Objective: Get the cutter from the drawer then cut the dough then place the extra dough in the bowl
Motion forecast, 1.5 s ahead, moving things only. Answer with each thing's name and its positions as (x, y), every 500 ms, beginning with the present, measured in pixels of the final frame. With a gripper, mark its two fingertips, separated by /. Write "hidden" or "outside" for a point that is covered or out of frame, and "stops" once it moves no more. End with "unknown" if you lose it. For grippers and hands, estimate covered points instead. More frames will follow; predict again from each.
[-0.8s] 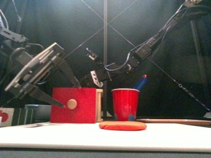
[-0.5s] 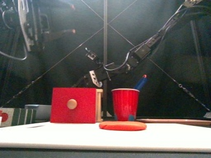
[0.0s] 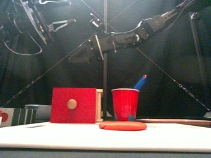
left gripper: (70, 3)/(75, 20) (60, 14)/(65, 28) (61, 42)/(65, 53) (62, 43)/(65, 55)
right gripper: (68, 59)/(69, 61) (78, 77)/(82, 81) (77, 93)/(80, 96) (78, 81)/(81, 83)

